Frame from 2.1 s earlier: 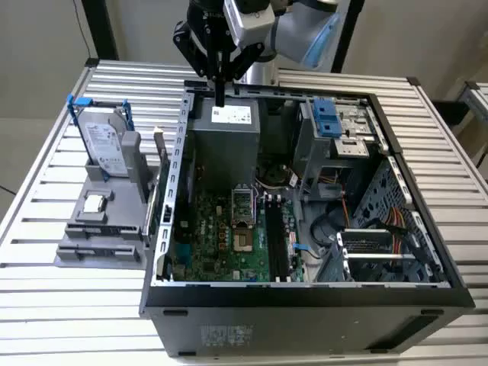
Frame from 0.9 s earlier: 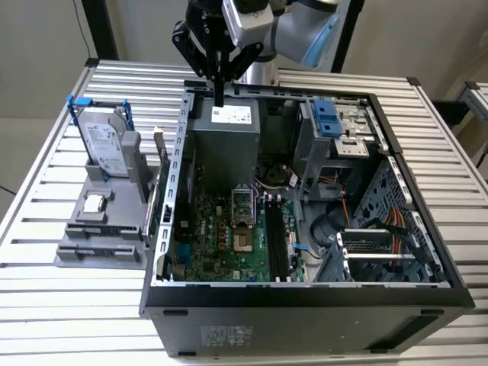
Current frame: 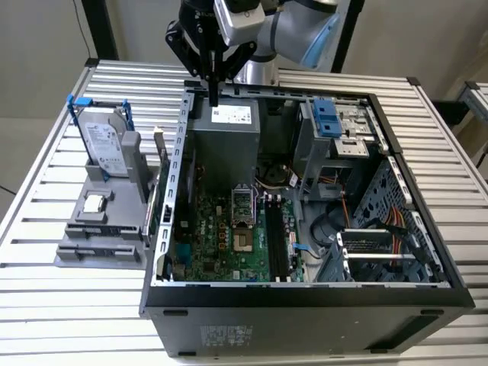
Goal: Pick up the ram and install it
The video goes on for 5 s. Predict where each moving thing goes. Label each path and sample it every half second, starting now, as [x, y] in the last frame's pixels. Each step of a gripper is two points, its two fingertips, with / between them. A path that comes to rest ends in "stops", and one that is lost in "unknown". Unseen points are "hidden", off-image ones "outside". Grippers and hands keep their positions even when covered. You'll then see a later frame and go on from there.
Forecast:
gripper: [211, 105]/[216, 105] [208, 105]/[213, 105] [205, 105]/[210, 105] [202, 105]/[207, 105] [199, 105]/[204, 105] [196, 105]/[201, 105] [194, 105]/[198, 105] [191, 104]/[196, 104] [189, 104]/[194, 104] [187, 104]/[192, 104] [185, 104]/[190, 104]

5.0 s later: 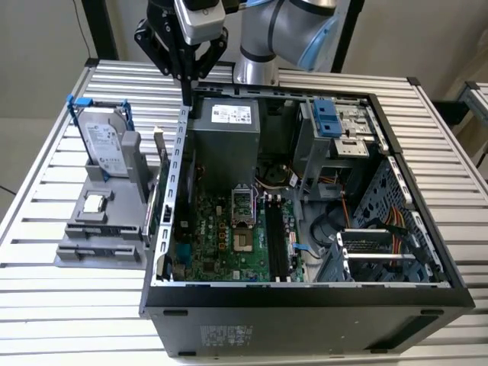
gripper: [185, 104]/[190, 104] [183, 104]/[188, 104] [181, 104]/[186, 104] [180, 104]/[185, 104] [178, 104]/[183, 104] [176, 104]/[181, 104] [174, 104]/[179, 104] [173, 104]/[178, 104] [172, 104]/[177, 104] stops

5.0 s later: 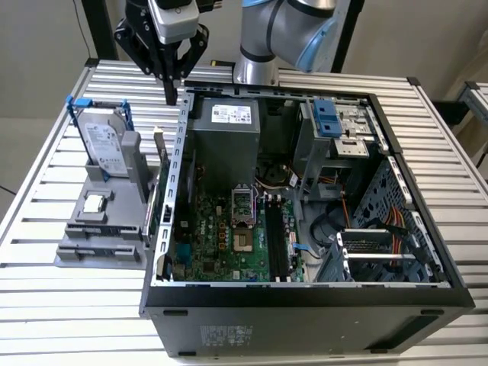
gripper: [169, 104]/[174, 104] [168, 104]/[173, 104] [167, 104]/[172, 104] [166, 104]/[171, 104] [165, 104]/[169, 104] [163, 104]/[167, 104] [160, 104]/[164, 104] [156, 104]/[161, 104] [153, 104]/[158, 104] [150, 104]/[155, 104] [148, 104]/[152, 104]

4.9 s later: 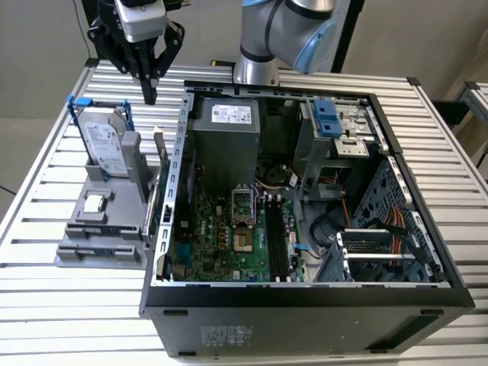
gripper: [148, 104]/[152, 104] [146, 104]/[150, 104] [144, 104]/[148, 104] [142, 104]/[146, 104] [139, 104]/[143, 104] [137, 104]/[141, 104] [135, 104]/[140, 104] [133, 104]/[138, 104] [131, 104]/[136, 104] [128, 104]/[133, 104] [126, 104]/[130, 104]

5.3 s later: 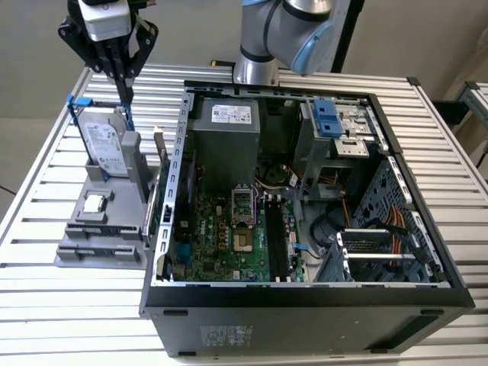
gripper: [124, 104]/[129, 104] [122, 104]/[127, 104] [120, 104]/[124, 104] [117, 104]/[122, 104] [115, 103]/[120, 103] [113, 103]/[118, 103] [111, 103]/[116, 103] [108, 103]/[112, 103] [104, 103]/[109, 103] [101, 103]/[106, 103] [98, 103]/[103, 103]

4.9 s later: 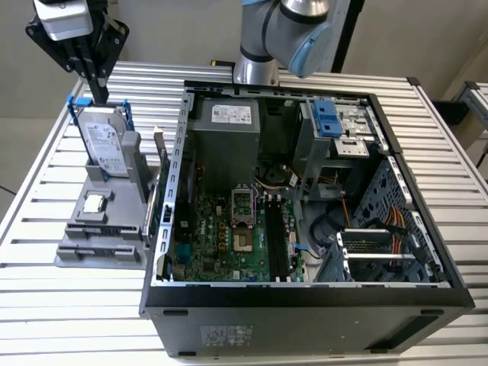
gripper: [98, 103]/[103, 103] [96, 103]/[101, 103] [94, 103]/[98, 103] [90, 103]/[95, 103] [86, 102]/[91, 102] [82, 102]/[86, 102] [79, 102]/[84, 102] [77, 102]/[81, 102] stops

